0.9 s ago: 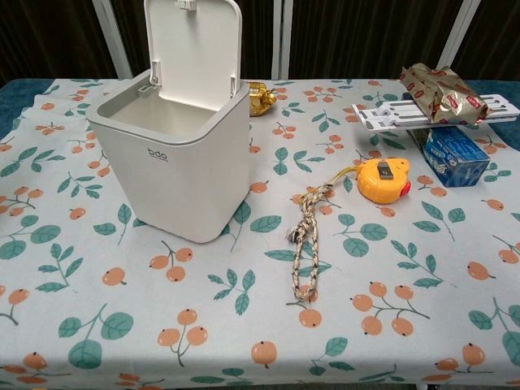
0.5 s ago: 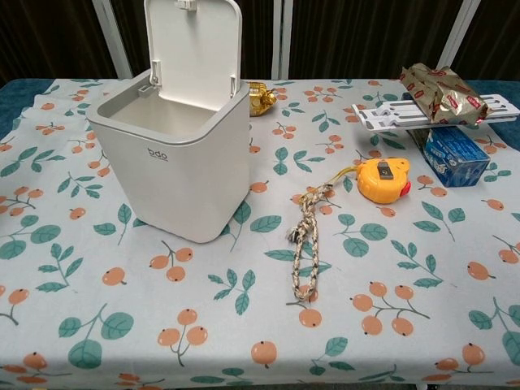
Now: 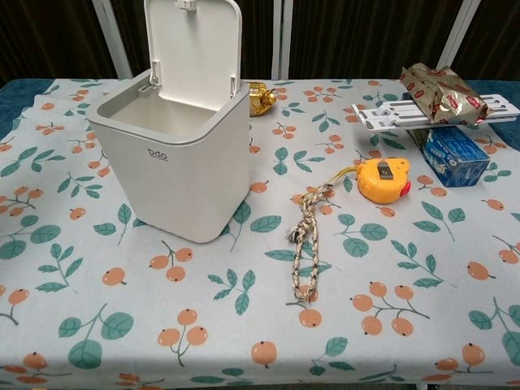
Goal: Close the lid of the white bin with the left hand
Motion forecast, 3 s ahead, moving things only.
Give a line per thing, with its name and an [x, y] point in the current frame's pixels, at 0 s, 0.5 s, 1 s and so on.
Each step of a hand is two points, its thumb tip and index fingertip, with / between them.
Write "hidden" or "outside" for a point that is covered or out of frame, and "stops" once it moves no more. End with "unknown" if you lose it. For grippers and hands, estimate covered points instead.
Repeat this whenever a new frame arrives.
white bin lid: [194, 50] [194, 50] [194, 50] [188, 49] [168, 65] [168, 91] [167, 103]
left robot hand: outside [81, 37]/[126, 0] [162, 68]/[203, 0] [144, 76]/[194, 0] [101, 116]/[184, 24] [86, 156]/[167, 63] [82, 177]/[159, 82]

